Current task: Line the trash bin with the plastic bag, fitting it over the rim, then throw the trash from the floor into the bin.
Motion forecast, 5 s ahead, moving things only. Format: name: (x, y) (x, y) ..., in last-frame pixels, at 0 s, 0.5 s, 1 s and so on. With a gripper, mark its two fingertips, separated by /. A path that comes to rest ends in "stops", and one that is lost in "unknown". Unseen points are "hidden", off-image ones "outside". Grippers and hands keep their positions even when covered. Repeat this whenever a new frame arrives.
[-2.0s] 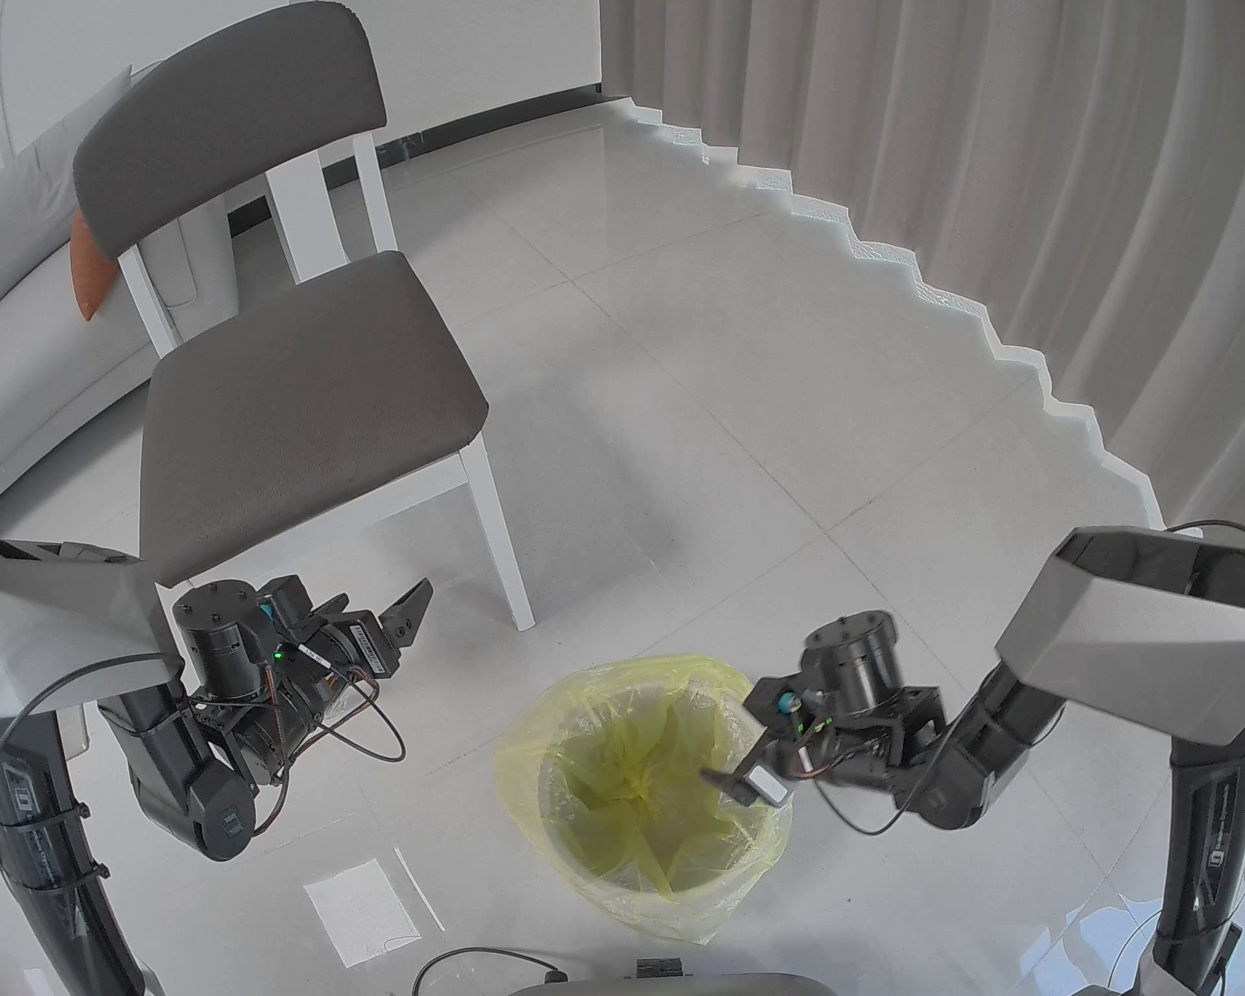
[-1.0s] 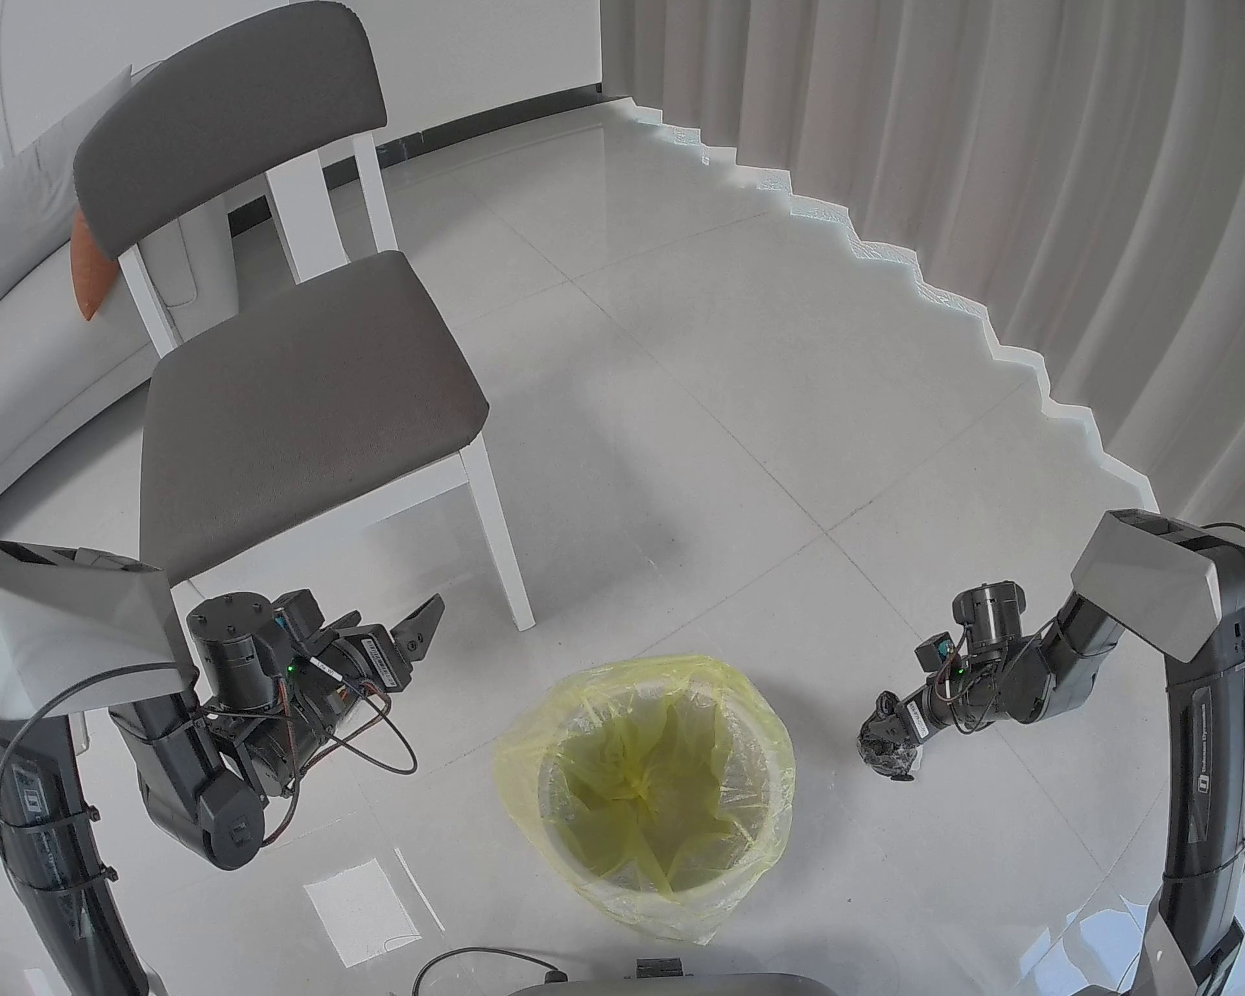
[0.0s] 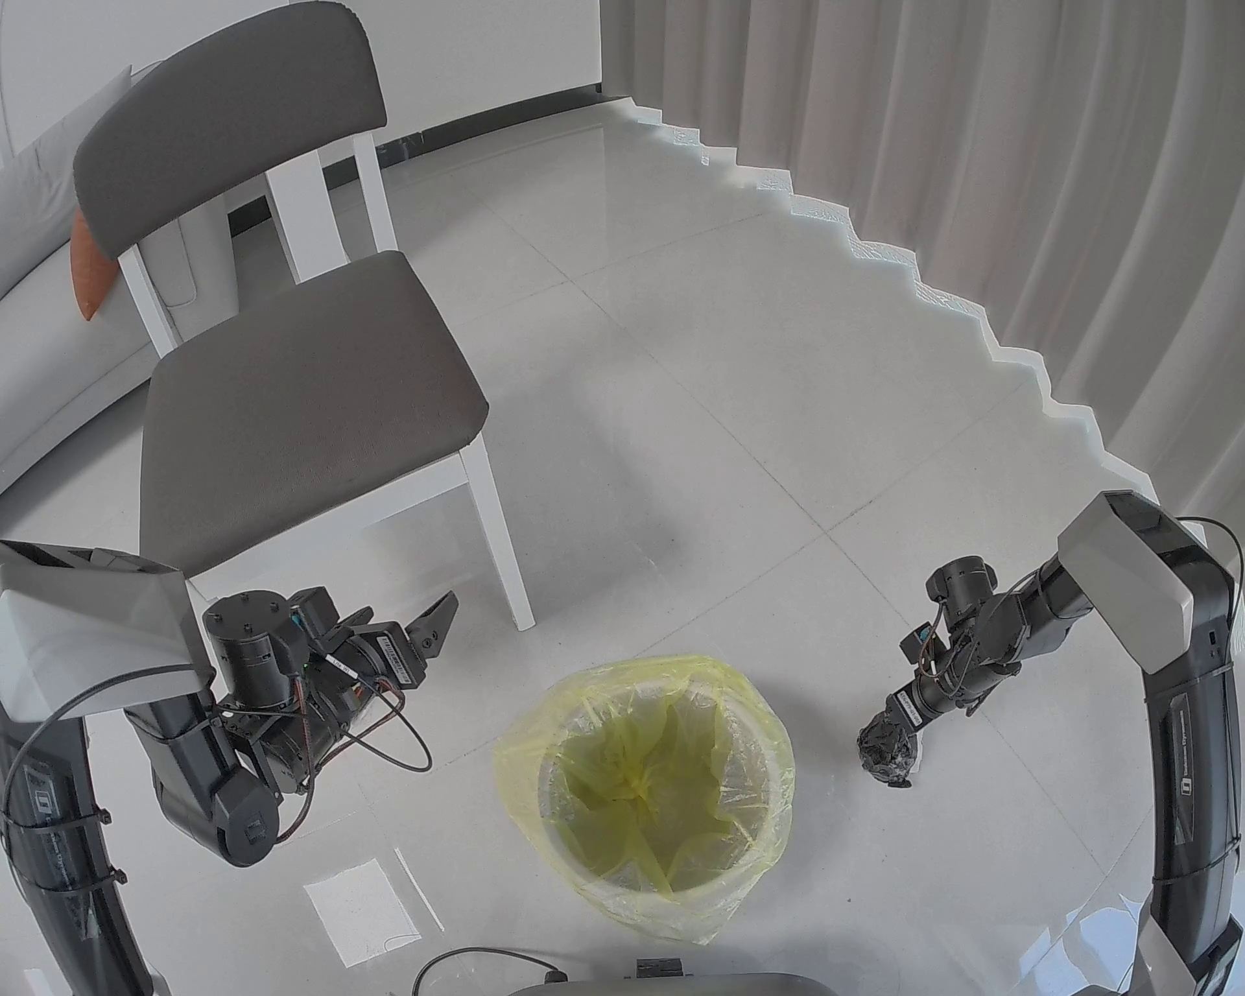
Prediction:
crumpled black plastic wad: (889, 747) (881, 748) (885, 741) (854, 673) (780, 679) (726, 743) (675, 801) (702, 786) (668, 800) (645, 811) (652, 819)
robot's left gripper: (374, 615)/(454, 605) (372, 618)/(452, 607) (377, 615)/(459, 603) (370, 615)/(457, 606) (367, 622)/(457, 613) (380, 632)/(470, 622) (385, 640)/(475, 631) (386, 644)/(475, 634) (385, 648)/(474, 637) (373, 644)/(463, 631) (373, 646)/(464, 633)
robot's right gripper: (894, 717)/(906, 709) (902, 715)/(905, 714) (921, 699)/(924, 697) (896, 628)/(899, 625) (825, 627)/(828, 623) (752, 699)/(755, 694) (699, 758)/(702, 753) (733, 741)/(736, 737) (671, 754)/(674, 750) (650, 781)/(653, 777) (660, 778)/(663, 775)

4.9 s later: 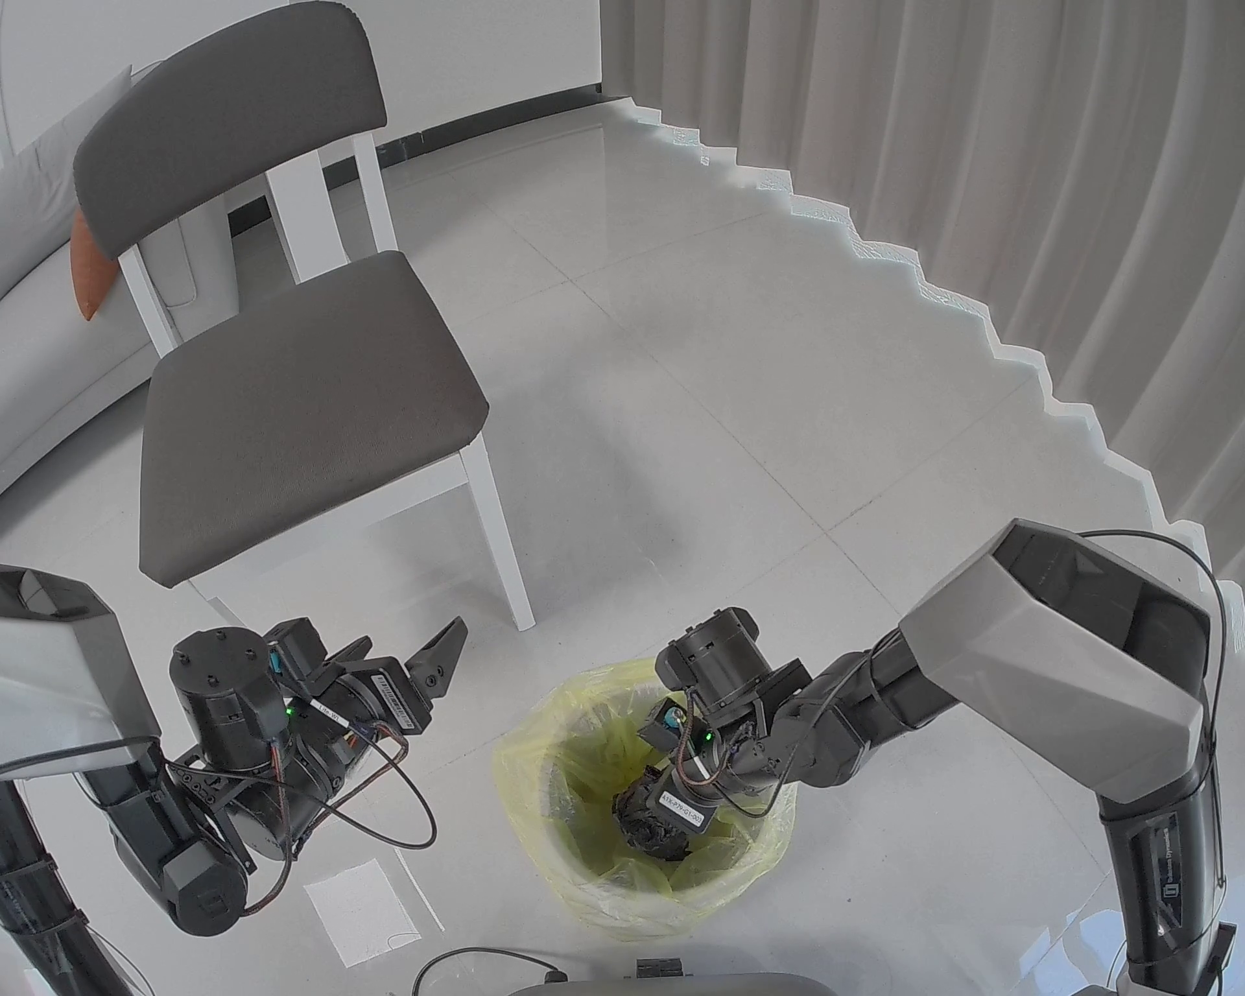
crumpled black plastic wad: (656, 815) (639, 835) stops
robot's left gripper: (372, 645)/(463, 632) (376, 648)/(467, 635) (380, 660)/(470, 647) (410, 705)/(502, 702) (442, 714)/(526, 721) (465, 731)/(547, 745) (421, 698)/(505, 707) (321, 599)/(413, 596) (177, 584)/(266, 579) (65, 699)/(123, 708) (24, 774)/(77, 805)
robot's right gripper: (659, 781)/(662, 777) (648, 802)/(684, 749) (643, 816)/(694, 740) (679, 773)/(741, 684) (798, 683)/(876, 593) (821, 663)/(901, 574) (893, 598)/(977, 526) (1053, 587)/(1128, 527) (1195, 693)/outside (1173, 854)/(1228, 785) (1177, 835)/outside

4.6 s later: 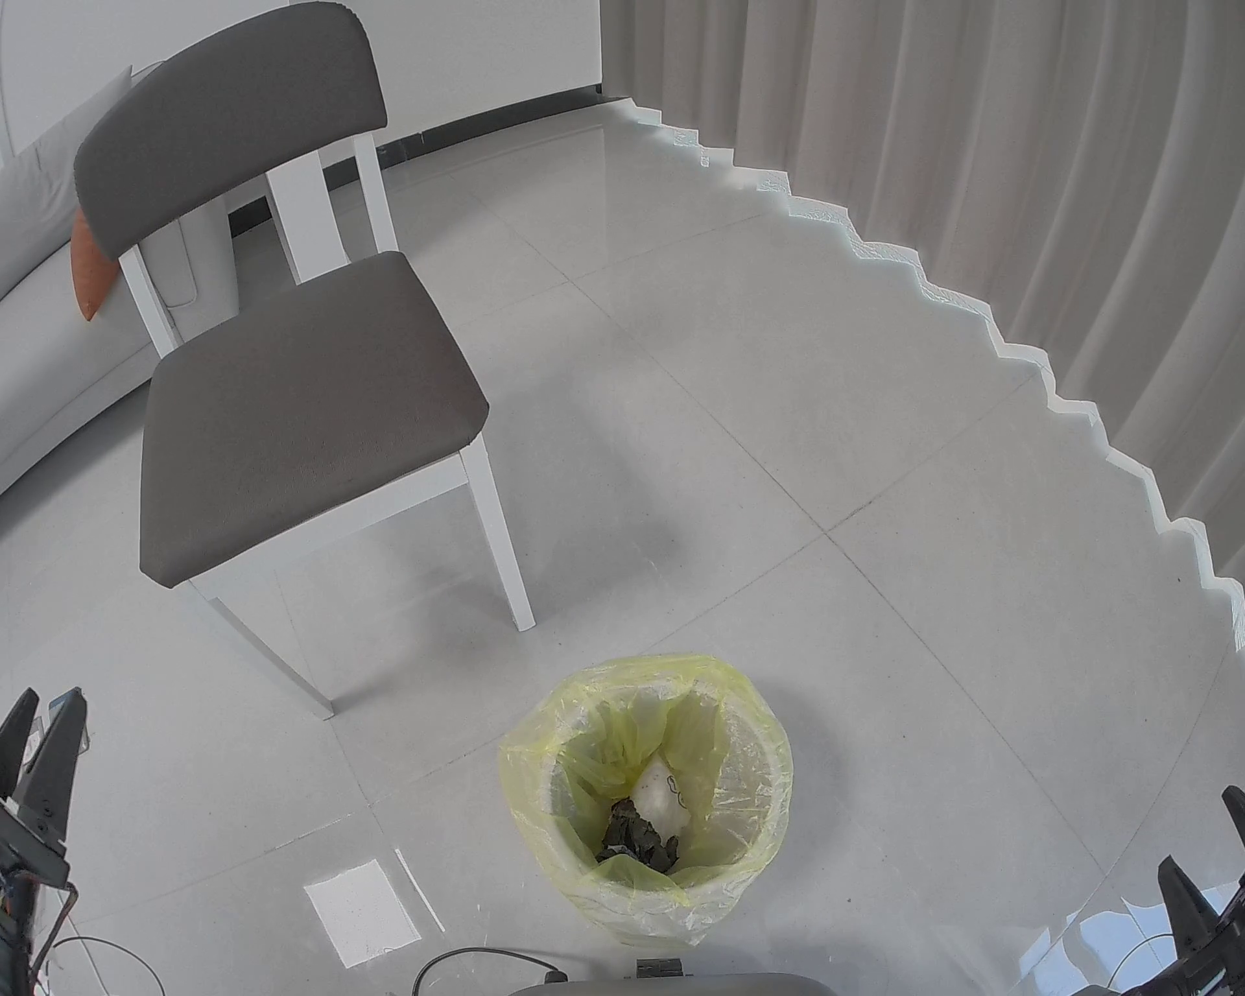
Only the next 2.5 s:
robot's left gripper: (39, 699)/(88, 708) (32, 795)/(94, 827) (34, 824)/(106, 844) (39, 825)/(113, 849) (6, 829)/(65, 821) (6, 829)/(66, 821)
robot's right gripper: (1171, 854)/(1228, 790) (1177, 835)/outside (1192, 816)/outside (1200, 807)/outside (1197, 813)/outside (1177, 831)/(1240, 790)

